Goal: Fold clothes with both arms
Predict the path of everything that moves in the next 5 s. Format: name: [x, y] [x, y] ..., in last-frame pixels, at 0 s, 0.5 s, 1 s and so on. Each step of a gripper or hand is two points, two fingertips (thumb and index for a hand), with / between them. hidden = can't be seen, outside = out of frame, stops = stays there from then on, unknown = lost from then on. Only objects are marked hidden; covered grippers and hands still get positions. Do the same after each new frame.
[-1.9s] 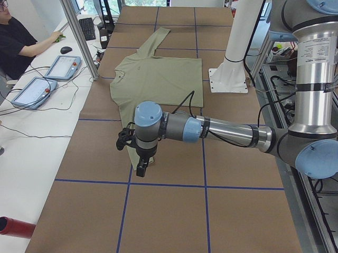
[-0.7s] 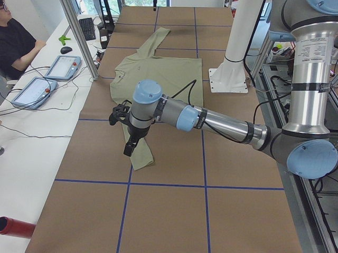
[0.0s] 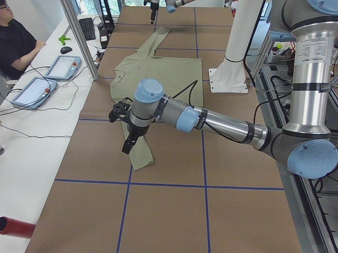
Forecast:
person's hand: [43, 42]/[45, 44] [43, 42]/[45, 44] [43, 42]/[45, 44] [44, 41]/[47, 43] [47, 38]/[51, 40] [51, 36]/[55, 37] [54, 38]/[57, 40] [56, 39]/[59, 42] [57, 39]/[60, 42] stops
robot's right gripper: [152, 25]/[154, 22] [158, 28]/[159, 25] [160, 29]/[161, 26] [161, 30]/[162, 27] [160, 30]/[160, 29] [158, 28]/[158, 28] [154, 24]/[154, 24] [148, 31]/[148, 31] [138, 42]/[138, 42] [134, 57]/[134, 56] [141, 71]/[141, 70]

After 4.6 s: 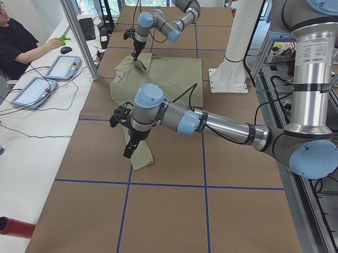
robot's left gripper: [128, 157]/[138, 141] [129, 157]/[138, 141] [128, 158]/[138, 142] [127, 157]/[136, 141] [112, 157]/[124, 143] [124, 165]/[134, 151] [140, 166]/[145, 151] [148, 167]/[151, 153] [149, 164]/[150, 155] stops
robot's right gripper: [135, 61]/[135, 61] [141, 73]/[141, 73] [138, 77]/[138, 76] [129, 76]/[133, 70] [122, 60]/[126, 53] [127, 37]/[128, 31] [134, 26]/[133, 21] stops

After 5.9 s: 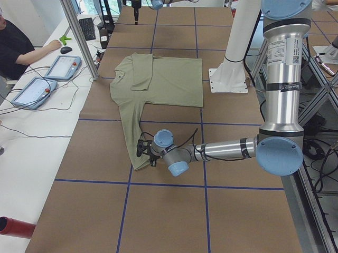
person's hand: [59, 41]/[62, 45] [59, 41]/[62, 45] [58, 41]/[62, 45] [58, 41]/[61, 45] [57, 42]/[60, 46] [51, 43]/[55, 47] [46, 44]/[49, 48] [41, 45]/[44, 49] stops
robot's left gripper: [151, 159]/[151, 159] [146, 135]/[146, 134] [135, 95]/[135, 95] [135, 62]/[135, 62] [141, 53]/[141, 53] [149, 54]/[149, 52] [155, 53]/[155, 46] [146, 63]/[149, 53] [135, 78]/[140, 68] [130, 88]/[137, 78] [130, 89]/[137, 79]
robot's right gripper: [136, 25]/[136, 20] [136, 25]/[136, 20] [136, 25]/[136, 20] [136, 24]/[136, 19] [136, 24]/[136, 19] [136, 24]/[136, 19] [136, 25]/[136, 20] [138, 32]/[138, 27] [140, 48]/[141, 42] [144, 67]/[145, 59] [147, 71]/[146, 62]

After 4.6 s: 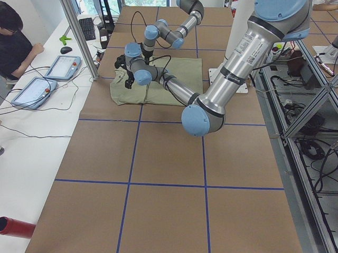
robot's left gripper: [130, 88]/[137, 78] [130, 89]/[137, 79] [130, 89]/[137, 79] [130, 89]/[137, 79] [130, 89]/[137, 79] [130, 89]/[137, 79] [130, 89]/[137, 79] [130, 88]/[138, 78] [130, 88]/[138, 78] [130, 88]/[138, 78] [141, 92]/[147, 80]
robot's right gripper: [146, 69]/[145, 60] [148, 72]/[147, 63] [149, 73]/[148, 68] [149, 76]/[149, 71] [149, 75]/[149, 72] [150, 75]/[149, 73] [148, 71]/[148, 71] [142, 60]/[142, 60] [139, 55]/[139, 55] [139, 59]/[138, 53] [154, 55]/[154, 49]

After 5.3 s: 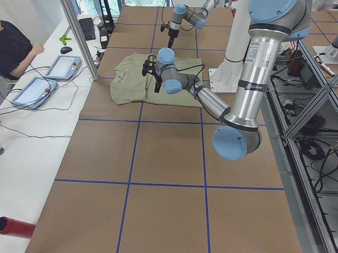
robot's left gripper: [157, 91]/[160, 78] [183, 99]/[184, 86] [196, 106]/[195, 94] [197, 106]/[197, 98] [199, 108]/[198, 101] [199, 106]/[199, 100] [200, 107]/[200, 100] [201, 106]/[200, 101] [200, 101]/[200, 101] [200, 96]/[200, 96] [200, 95]/[200, 95]
robot's right gripper: [168, 53]/[170, 49] [179, 56]/[181, 52] [180, 56]/[182, 53] [179, 56]/[182, 53] [179, 56]/[182, 53] [179, 56]/[182, 53] [179, 56]/[182, 53] [179, 56]/[182, 53] [180, 56]/[182, 53] [185, 57]/[190, 55] [194, 59]/[200, 57]

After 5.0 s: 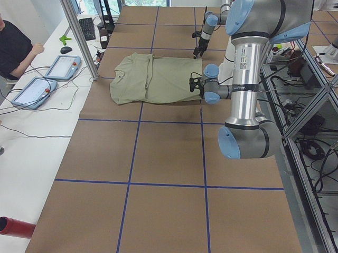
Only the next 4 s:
robot's left gripper: [200, 95]/[200, 95] [201, 94]/[200, 94] [200, 94]/[200, 93] [200, 93]/[200, 93] [200, 93]/[200, 92] [201, 91]/[200, 91] [202, 84]/[202, 83] [207, 64]/[207, 63] [184, 68]/[184, 67]
robot's right gripper: [194, 59]/[200, 57] [196, 59]/[201, 57] [197, 60]/[202, 58] [198, 61]/[202, 59] [198, 61]/[201, 59] [199, 60]/[199, 60] [201, 49]/[201, 49] [204, 33]/[204, 33] [190, 36]/[190, 36]

